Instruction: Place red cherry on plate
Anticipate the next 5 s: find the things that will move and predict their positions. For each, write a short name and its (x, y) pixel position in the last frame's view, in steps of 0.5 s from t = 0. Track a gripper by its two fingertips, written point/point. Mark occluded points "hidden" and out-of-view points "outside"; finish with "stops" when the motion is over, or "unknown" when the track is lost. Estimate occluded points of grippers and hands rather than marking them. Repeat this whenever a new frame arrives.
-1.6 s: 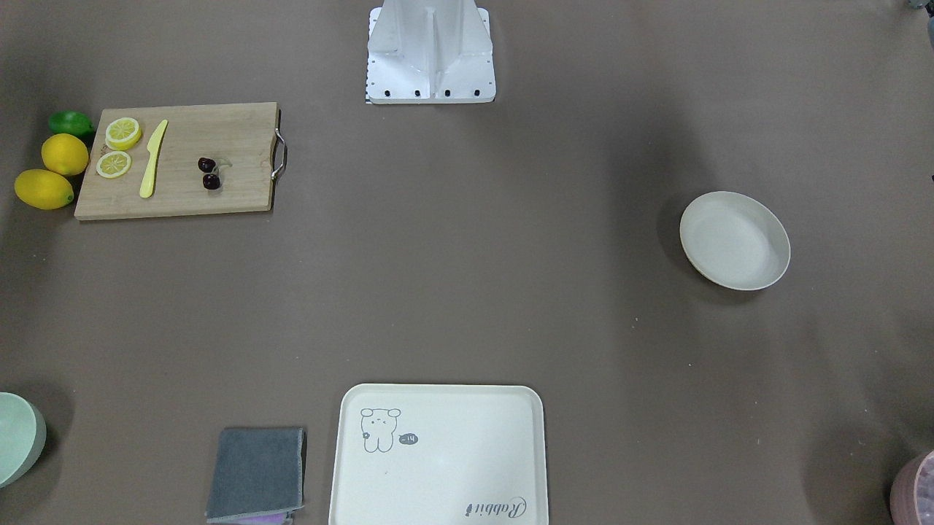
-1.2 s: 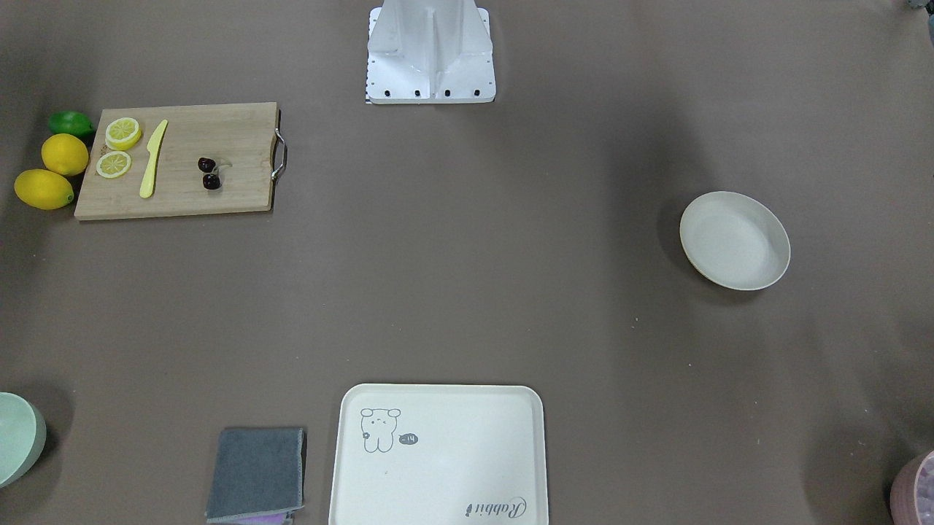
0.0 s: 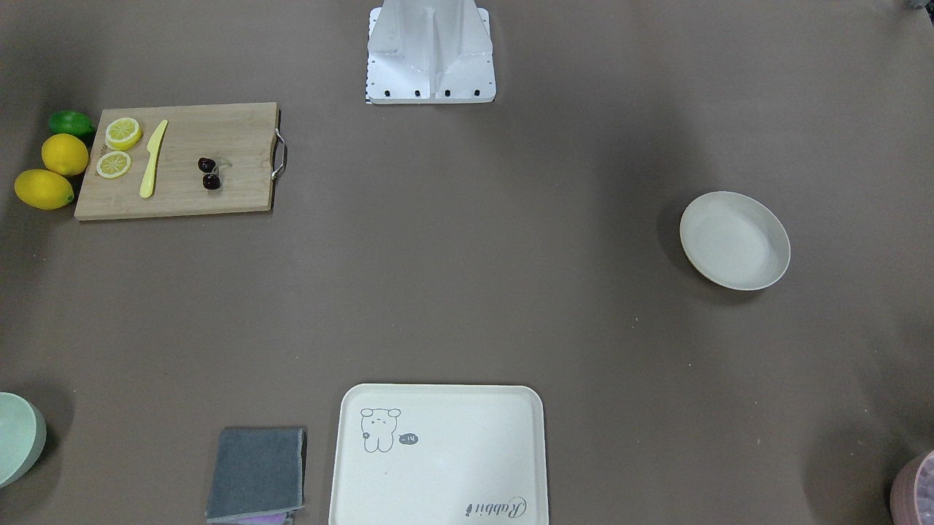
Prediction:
white round plate: (736, 241) (736, 241) (736, 241) (736, 241) (736, 241) (712, 241) (658, 240) (544, 230) (451, 223) (430, 220) (430, 221)
robot's left gripper: outside outside/(933, 173) (917, 217)/(866, 198) (829, 251)/(786, 237) (793, 256)/(761, 246) (775, 251)/(768, 249) (710, 249)/(707, 248) (579, 241)/(576, 241) (497, 228)/(494, 228) (487, 227)/(479, 225) (600, 242)/(561, 231)
robot's right gripper: outside outside outside outside outside outside outside outside outside outside (70, 175)/(13, 180)

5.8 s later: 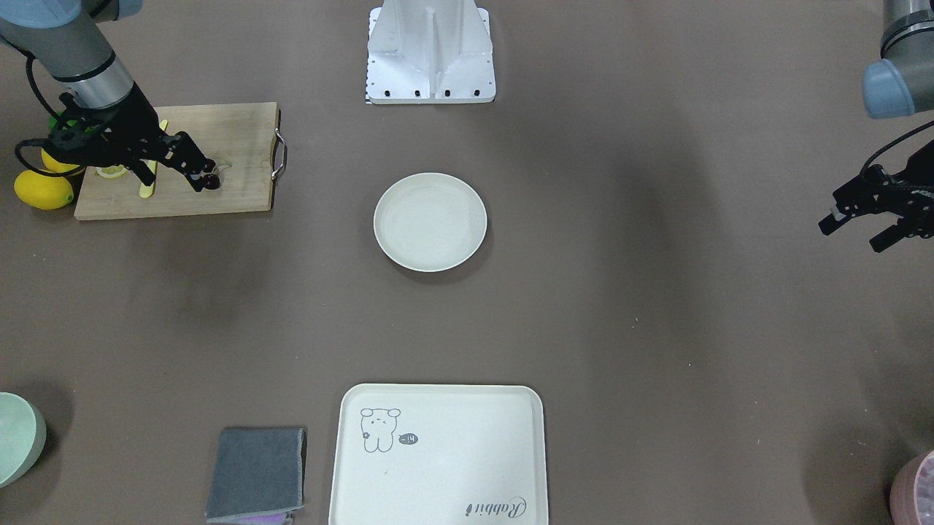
pair of dark red cherries: (210, 174) (210, 174) (210, 174) (209, 175) (206, 176) (262, 184) (345, 194) (402, 204) (417, 211) (432, 218) (439, 222)
robot's left gripper: (866, 247)/(817, 231) (923, 234)/(873, 218) (929, 232)/(878, 216) (930, 231)/(879, 216) (930, 232)/(879, 217) (930, 233)/(879, 218) (930, 230)/(880, 215) (930, 228)/(880, 214) (932, 228)/(882, 213) outside/(904, 198) outside
robot's right gripper: (198, 189)/(151, 184) (225, 188)/(180, 183) (219, 183)/(190, 182) (215, 183)/(195, 182) (209, 186)/(196, 185) (249, 189)/(236, 189) (344, 195)/(331, 193) (427, 218)/(414, 215) (437, 221)/(388, 210) (360, 229)/(307, 220) (267, 241)/(206, 235)

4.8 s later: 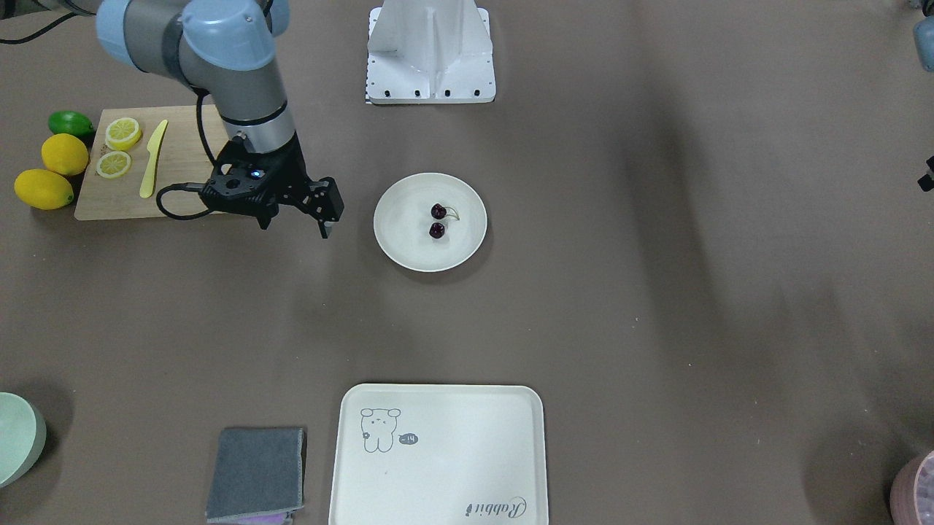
robot's left gripper: outside/(923, 188) outside stops
robot's right gripper: (320, 237)/(264, 228) (159, 251)/(89, 251) outside outside outside outside stops

